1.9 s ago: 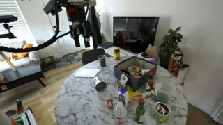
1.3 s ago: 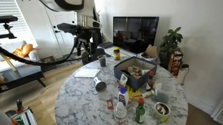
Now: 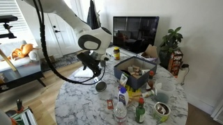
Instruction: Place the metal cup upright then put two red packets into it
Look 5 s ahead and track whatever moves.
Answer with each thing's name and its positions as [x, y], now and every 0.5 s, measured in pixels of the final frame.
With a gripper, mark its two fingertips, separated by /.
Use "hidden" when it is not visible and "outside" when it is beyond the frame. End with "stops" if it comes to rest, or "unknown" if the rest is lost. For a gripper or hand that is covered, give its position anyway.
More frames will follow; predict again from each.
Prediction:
metal cup: [100, 84] [100, 84] [100, 84] [100, 84] [100, 85] [100, 84] [100, 81] [101, 78] [100, 76] [99, 78] [98, 82]
gripper: [93, 78]/[84, 71] [97, 82]/[90, 73] [100, 82]/[93, 74] [101, 83]/[94, 75] [101, 86]/[95, 78] [98, 85]/[96, 80] [98, 79]/[97, 78] [99, 76]/[98, 76] [97, 73]/[97, 73] [97, 77]/[96, 77] [96, 80]/[95, 80]

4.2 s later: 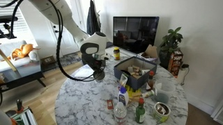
metal cup: [99, 76] [100, 80] [97, 83] [95, 84] stops
gripper: [97, 74]/[96, 74] [98, 78]/[97, 78] [94, 81]/[94, 81] [91, 81]/[91, 81] [94, 79]/[90, 78] [100, 75]/[95, 70] [107, 83]/[105, 75] [108, 94]/[108, 85] [111, 102]/[113, 92] [111, 105]/[113, 95] [112, 104]/[113, 98]

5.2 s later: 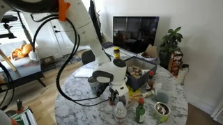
red sauce packet: [111, 102] [111, 100] [107, 89] [100, 81] [93, 73] hidden hidden hidden hidden hidden hidden
gripper: [113, 102]/[113, 98] [112, 99]/[112, 99] [108, 88]/[108, 88] [97, 72]/[97, 72] [91, 71]/[91, 70] [96, 74]/[94, 71] [109, 76]/[105, 69] [116, 86]/[115, 78] [118, 89]/[117, 82] [122, 92]/[121, 85] [122, 92]/[120, 86]

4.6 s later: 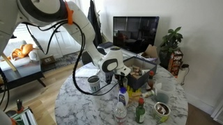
red sauce packet: [120, 89] [120, 89] [120, 89] [120, 89] [120, 89] [118, 88] [110, 84] [94, 78] [92, 79] hidden hidden
gripper: [122, 92]/[121, 86] [121, 93]/[119, 87] [121, 94]/[119, 87] [122, 93]/[119, 87] [121, 90]/[120, 88] [119, 90]/[119, 90] [110, 84]/[110, 84] [94, 77]/[93, 77] [90, 77]/[88, 75] [94, 75]/[88, 70] [95, 61]/[86, 56]

